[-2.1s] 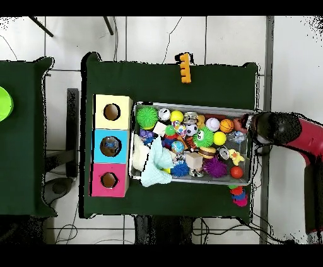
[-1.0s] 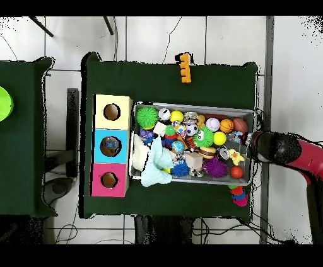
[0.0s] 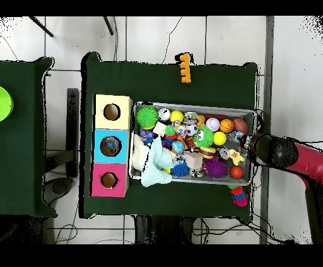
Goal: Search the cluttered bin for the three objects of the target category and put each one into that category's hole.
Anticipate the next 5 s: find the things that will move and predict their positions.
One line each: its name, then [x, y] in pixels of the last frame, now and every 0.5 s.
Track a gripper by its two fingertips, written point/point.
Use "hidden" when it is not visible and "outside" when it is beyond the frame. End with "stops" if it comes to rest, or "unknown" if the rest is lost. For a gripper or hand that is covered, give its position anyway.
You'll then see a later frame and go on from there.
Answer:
crushed clear plastic bottle: [236, 137] [236, 137] [236, 137] [236, 137] [236, 137] [236, 137] [236, 137] [236, 137] [235, 142] [234, 151] hidden
yellow plush duck: [236, 157] [236, 157] [236, 157] [236, 157] [236, 157] [236, 157] [236, 157] [236, 157] [236, 158] [234, 161] [232, 163]
gripper: [244, 139]/[253, 141] [244, 136]/[253, 138] [244, 131]/[254, 133] [245, 127]/[254, 128] [245, 123]/[254, 124] [245, 120]/[255, 121] [245, 120]/[255, 121] [245, 120]/[254, 121] [240, 129]/[249, 130] [227, 149]/[235, 150] [226, 149]/[235, 150]

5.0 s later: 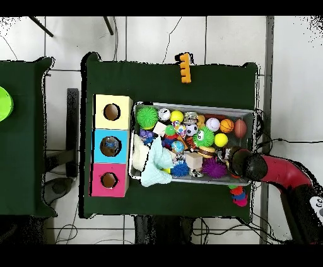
crushed clear plastic bottle: hidden hidden [233, 155] [234, 153] [237, 154] [239, 156] [239, 156] [240, 156] [240, 156] hidden hidden
gripper: [226, 149]/[235, 150] [226, 148]/[235, 149] [227, 148]/[236, 149] [230, 148]/[238, 148] [236, 150]/[245, 150] [242, 156]/[252, 155] [247, 153]/[257, 153] [244, 152]/[254, 152] [241, 151]/[251, 151] [237, 149]/[246, 149] [231, 152]/[240, 152]

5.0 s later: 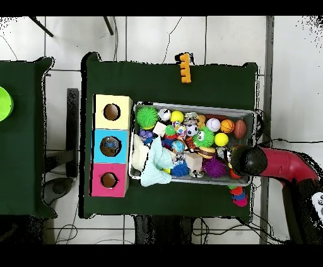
gripper: [230, 153]/[239, 152] [226, 151]/[235, 150] [223, 150]/[232, 149] [224, 150]/[233, 150] [233, 154]/[243, 153] [237, 157]/[247, 157] [235, 157]/[245, 157] [228, 155]/[238, 155] [228, 153]/[237, 153] stops

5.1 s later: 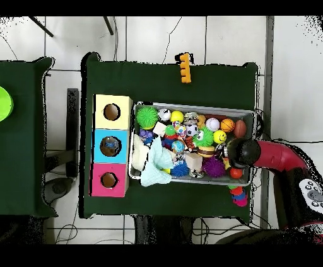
gripper: [229, 151]/[236, 150] [229, 151]/[236, 150] [228, 150]/[237, 150] [228, 150]/[237, 150] [230, 149]/[236, 149] [230, 148]/[235, 148] [233, 148]/[238, 149] [242, 146]/[247, 146] [246, 144]/[251, 144] [238, 148]/[242, 148] [232, 154]/[236, 154]

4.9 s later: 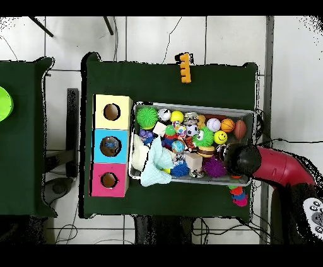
crushed clear plastic bottle: hidden hidden hidden hidden hidden [213, 165] [205, 168] [195, 171] [182, 181] [166, 189] [158, 190]
gripper: [233, 152]/[237, 152] [231, 159]/[235, 160] [236, 157]/[240, 157] [239, 153]/[243, 154] [229, 156]/[233, 157] [214, 164]/[218, 165] [201, 169]/[205, 170] [193, 172]/[197, 172] [175, 181]/[179, 182] [158, 188]/[162, 189] [151, 190]/[155, 191]

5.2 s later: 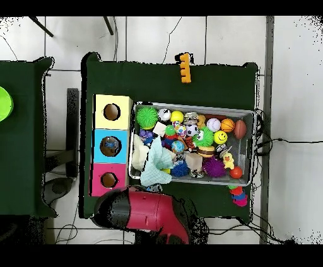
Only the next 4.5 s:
crushed clear plastic bottle: [154, 190] [149, 191] [135, 190] [132, 189] [129, 187] hidden [112, 164] [99, 161] hidden hidden
gripper: [151, 191]/[155, 192] [144, 191]/[147, 192] [131, 189]/[135, 190] [128, 189]/[132, 190] [123, 183]/[127, 185] [113, 168]/[116, 169] [93, 163]/[96, 164] [89, 161]/[92, 162] [101, 156]/[104, 157] [111, 154]/[114, 155]

